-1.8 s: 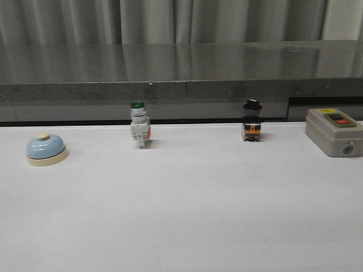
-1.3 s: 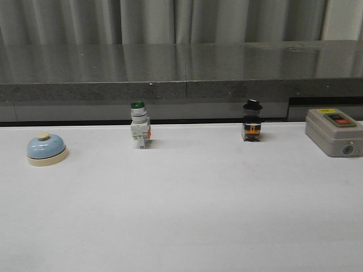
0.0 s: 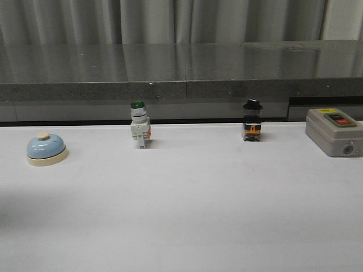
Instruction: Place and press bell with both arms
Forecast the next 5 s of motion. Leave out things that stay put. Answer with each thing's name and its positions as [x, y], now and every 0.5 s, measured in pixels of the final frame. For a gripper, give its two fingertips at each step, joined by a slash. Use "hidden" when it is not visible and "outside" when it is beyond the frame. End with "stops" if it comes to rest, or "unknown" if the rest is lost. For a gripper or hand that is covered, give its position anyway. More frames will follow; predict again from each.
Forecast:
blue bell with cream base: [47, 150] [47, 150] [47, 150] [48, 150] [49, 150] [90, 116] [161, 123] [202, 158] [200, 171] [199, 176] [199, 176]
robot's left gripper: outside [2, 78]/[42, 77] [34, 119]/[69, 119] [37, 151]/[72, 152] [41, 154]/[65, 155] [63, 97]/[87, 98] [163, 119]/[188, 125] [196, 155]/[222, 163] [192, 175]/[220, 185] [189, 160]/[228, 173] [150, 71]/[190, 71]

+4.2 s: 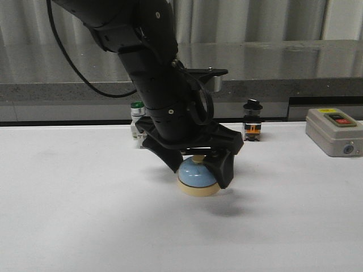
robot's left gripper: [188, 174]/[224, 187] [191, 125]/[232, 134] [88, 53]/[127, 51] outside outside outside outside outside outside outside outside

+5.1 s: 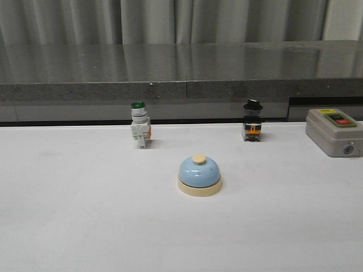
robot's right gripper: outside outside outside outside [324, 95]/[324, 95] [229, 130]/[229, 130] [204, 146]/[204, 146] [204, 161]/[204, 161] [206, 130]/[206, 130] [303, 58]/[303, 58] outside

